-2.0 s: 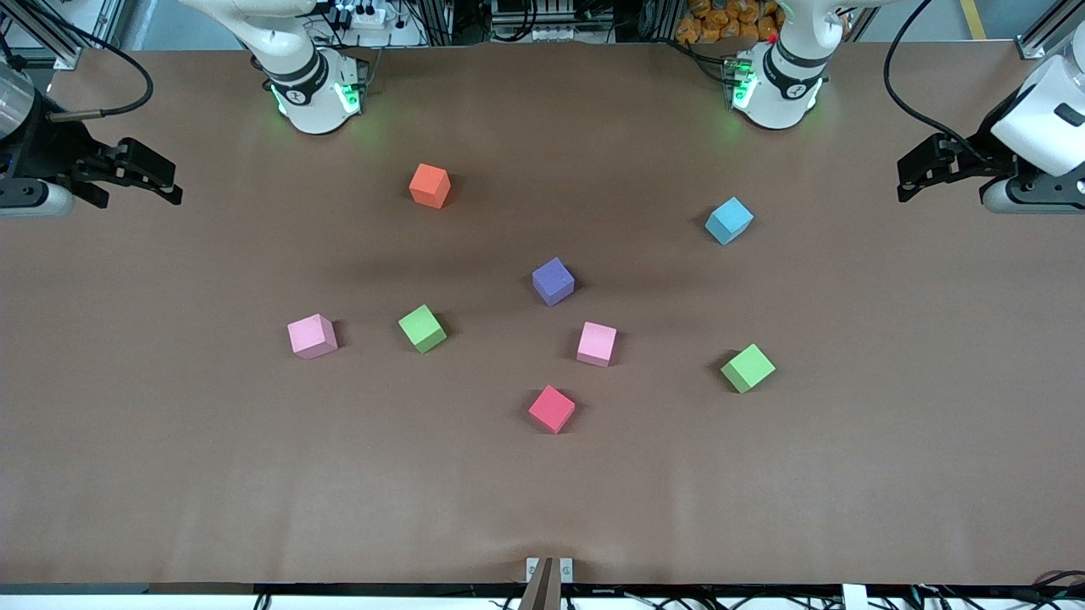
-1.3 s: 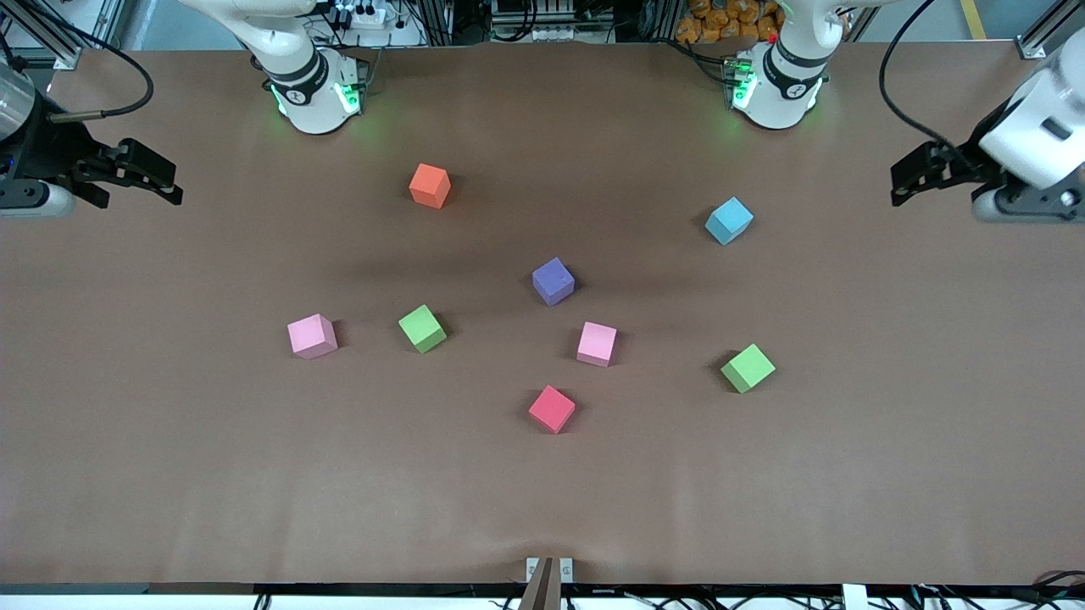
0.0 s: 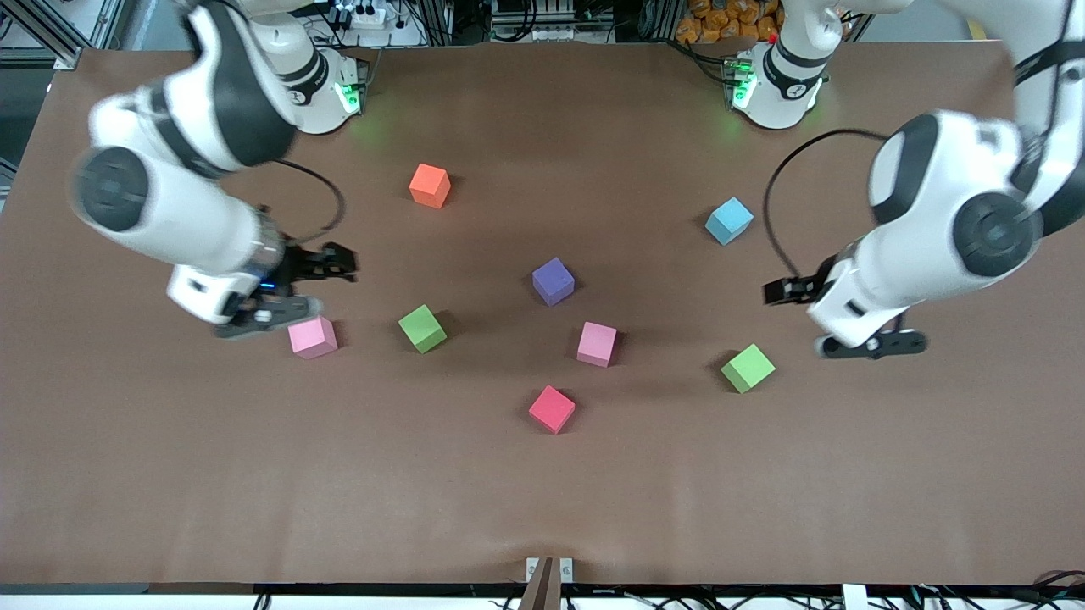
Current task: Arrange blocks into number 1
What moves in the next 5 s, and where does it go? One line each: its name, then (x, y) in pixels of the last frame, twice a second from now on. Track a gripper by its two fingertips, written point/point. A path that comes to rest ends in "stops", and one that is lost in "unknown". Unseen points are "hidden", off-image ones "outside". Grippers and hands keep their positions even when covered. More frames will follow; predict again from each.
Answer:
green cube: (748, 368) (748, 368) (748, 368) (748, 368) (748, 368) (743, 369) (740, 367) (729, 331) (725, 289) (724, 271) (705, 251)
robot's left gripper: (771, 301)/(829, 296) (709, 337)/(758, 327) (727, 356)/(772, 340) (729, 373)/(768, 349) (732, 377)/(770, 354) (729, 384)/(764, 365) (727, 380)/(754, 371) (708, 336)/(740, 333) (717, 288)/(751, 286) (714, 271)/(748, 270) (707, 267)/(742, 267)
robot's right gripper: (298, 292)/(352, 276) (416, 291)/(465, 272) (499, 279)/(540, 255) (522, 284)/(560, 260) (534, 281)/(571, 257) (535, 290)/(568, 268) (531, 293)/(556, 282) (536, 276)/(563, 273) (550, 261)/(577, 261) (546, 258)/(583, 258) (529, 265)/(575, 267)

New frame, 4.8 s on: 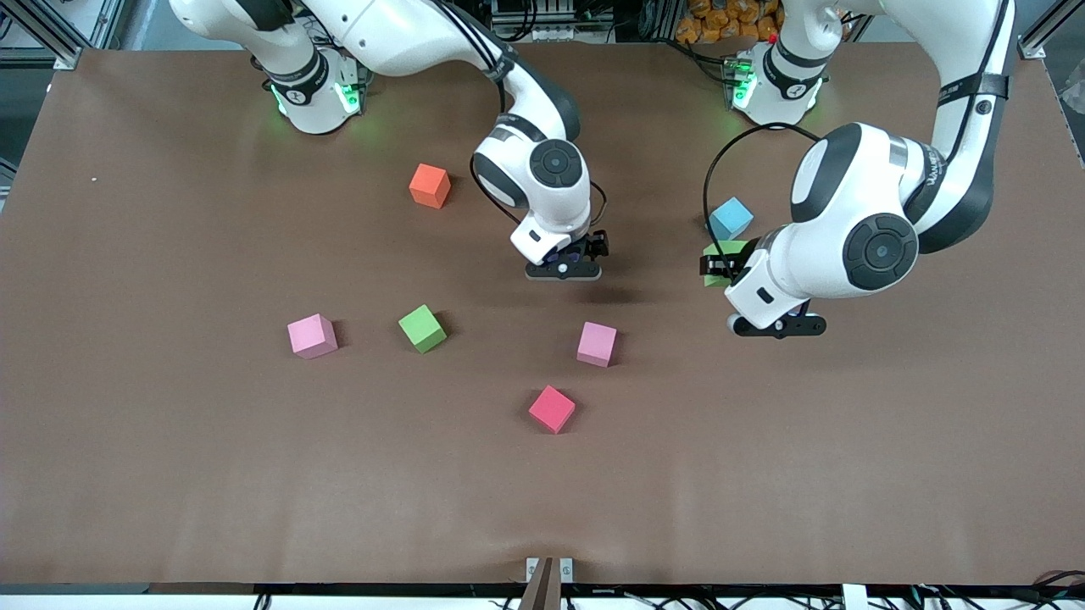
green cube: (724, 263) (674, 232) (623, 210) (583, 213) (580, 211) (571, 221) (569, 225) (568, 228) (568, 229) hidden hidden
green cube: (422, 329) (422, 329) (422, 329) (422, 329) (422, 329) (422, 329) (423, 330) (424, 330) (423, 329) (426, 326) (459, 295)
robot's left gripper: (709, 269)/(744, 268) (690, 257)/(725, 259) (587, 207)/(620, 211) (555, 200)/(584, 201) (560, 203)/(587, 203) (550, 215)/(577, 217) (547, 226)/(573, 228) (550, 229)/(577, 231) (555, 232)/(582, 234) (538, 240)/(580, 241) (586, 278)/(634, 268)
robot's right gripper: (545, 259)/(589, 259) (462, 291)/(509, 305) (362, 326)/(397, 360) (376, 330)/(403, 366) (406, 319)/(431, 353) (414, 309)/(440, 341) (413, 307)/(438, 339) (409, 307)/(435, 338) (405, 306)/(433, 336) (410, 315)/(429, 334) (454, 290)/(476, 304)

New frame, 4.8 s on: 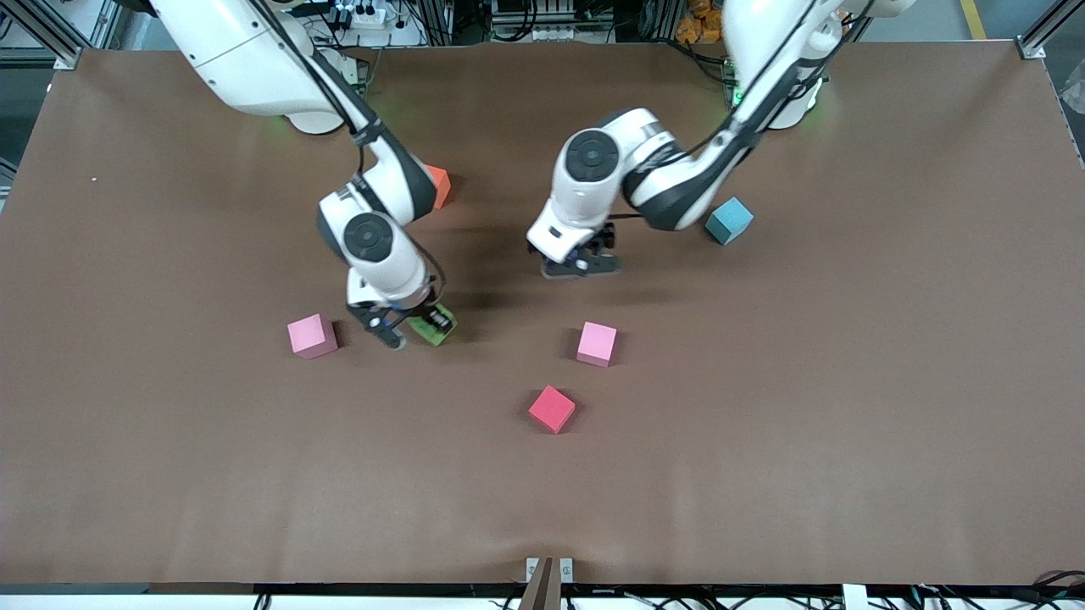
green cube: (432, 324) (503, 247) (565, 179) (576, 172) (574, 184) (571, 195) (571, 202) stops
light blue cube: (729, 220) (729, 220) (729, 220) (729, 220) (729, 220) (729, 220) (729, 220) (728, 223) (711, 231) (648, 251) (610, 277)
robot's left gripper: (547, 257)/(593, 253) (656, 304)/(703, 287) (733, 290)/(779, 272) (746, 270)/(788, 250) (733, 249)/(770, 228) (731, 236)/(767, 215) (722, 235)/(757, 213) (714, 231)/(748, 211) (701, 236)/(725, 226) (634, 246)/(664, 244) (589, 278)/(620, 281)
robot's right gripper: (423, 311)/(444, 327) (509, 237)/(536, 245) (553, 167)/(580, 169) (562, 165)/(589, 166) (562, 180)/(588, 182) (559, 196)/(584, 199) (557, 203)/(583, 206) (551, 205)/(591, 209) (546, 216)/(589, 222) (486, 260)/(533, 267) (390, 303)/(438, 315)

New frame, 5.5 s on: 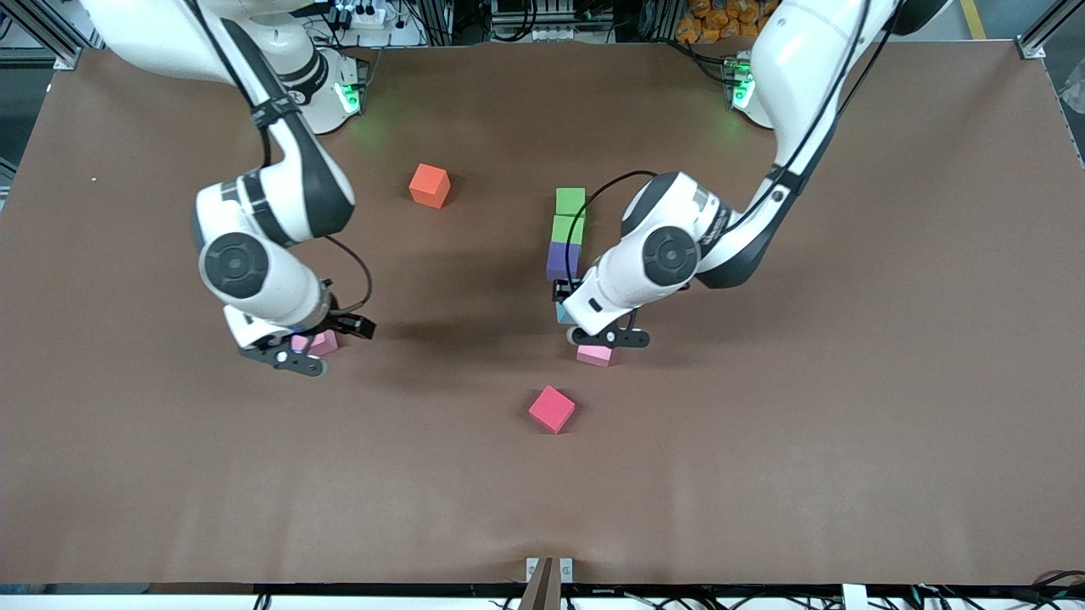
light pink cube: (312, 336) (312, 336) (312, 336) (312, 336) (313, 335) (315, 333) (317, 331) (317, 332) (317, 332) (317, 332) (334, 332)
robot's left gripper: (562, 299)/(591, 301) (552, 300)/(580, 301) (546, 295)/(573, 296) (544, 290)/(572, 292) (553, 283)/(580, 285) (551, 279)/(581, 281) (543, 283)/(587, 286) (612, 307)/(664, 302) (735, 342)/(787, 324) (872, 316)/(932, 302) (932, 298)/(998, 289)
robot's right gripper: (314, 318)/(362, 332) (298, 319)/(345, 334) (313, 320)/(359, 335) (234, 339)/(270, 366) (266, 339)/(287, 376) (279, 333)/(295, 371) (290, 324)/(306, 362) (290, 314)/(307, 352) (298, 309)/(312, 349) (304, 313)/(317, 352) (324, 323)/(334, 348)

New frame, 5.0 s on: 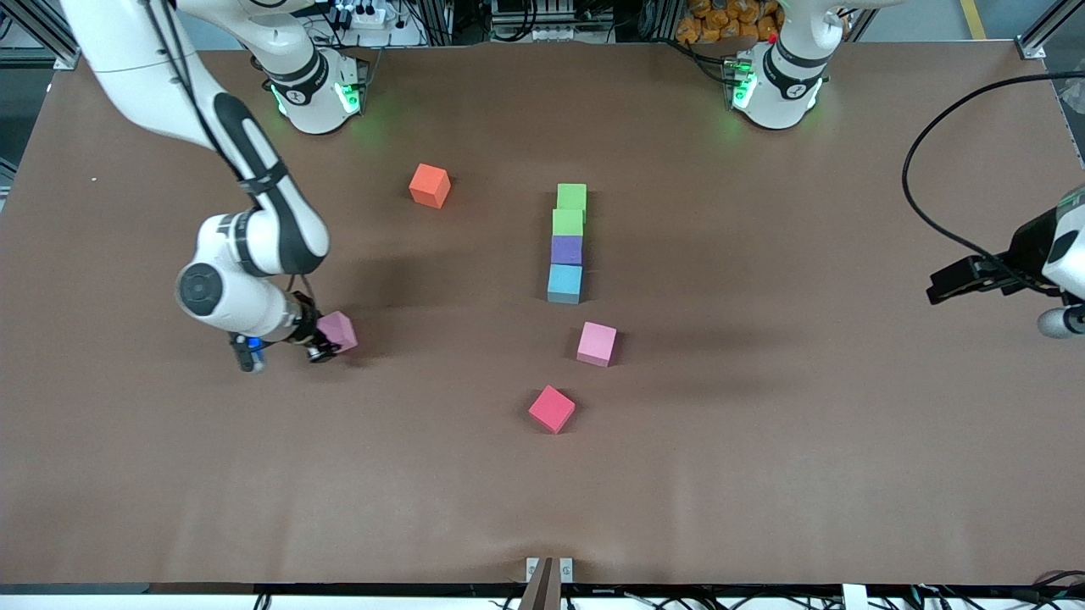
light pink cube: (334, 332) (448, 280) (515, 230) hidden (571, 159) (571, 168) hidden hidden hidden (573, 178) (573, 178)
robot's left gripper: (933, 298)/(999, 289) (972, 266)/(1041, 254) (974, 262)/(1042, 249) (977, 260)/(1045, 247) (975, 250)/(1042, 237) (966, 236)/(1036, 225) (945, 241)/(1014, 233) (941, 241)/(1009, 233) (939, 241)/(1007, 232) (936, 239)/(1004, 232) (913, 235)/(983, 231)
robot's right gripper: (325, 323)/(335, 348) (446, 278)/(470, 290) (535, 171)/(563, 176) (559, 119)/(586, 118) (556, 154)/(581, 153) (552, 175)/(577, 175) (553, 182)/(578, 182) (555, 182)/(586, 181) (556, 192)/(598, 191) (499, 249)/(546, 251) (342, 302)/(395, 299)

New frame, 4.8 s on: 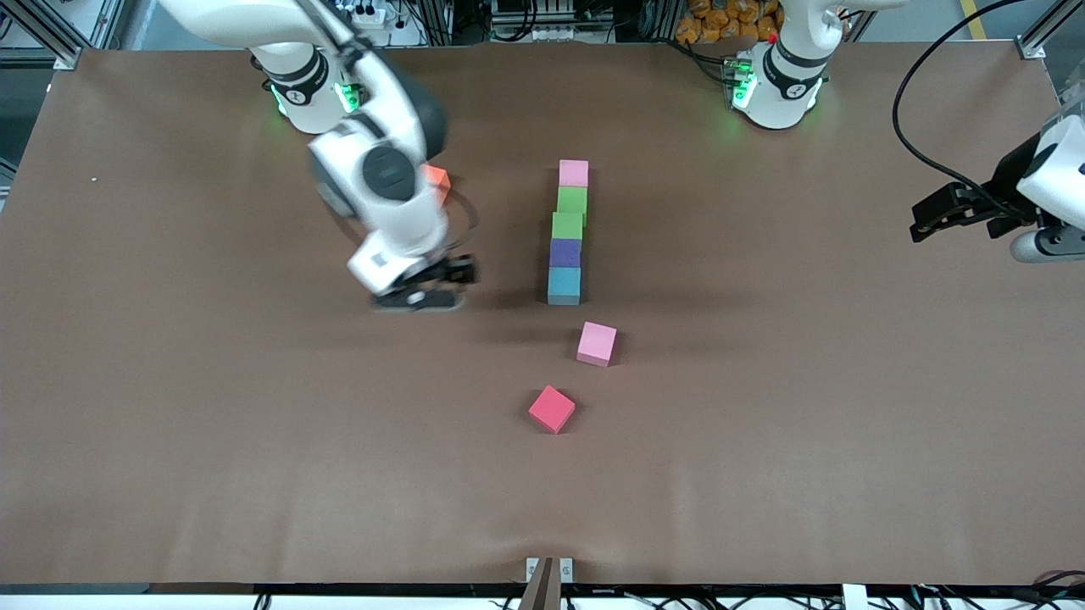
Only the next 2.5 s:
robot's right gripper: (407, 288)/(458, 288) (252, 305)/(307, 298) (167, 267)/(224, 261) (82, 213)/(152, 206) (44, 197)/(123, 187) (75, 192)/(149, 181)

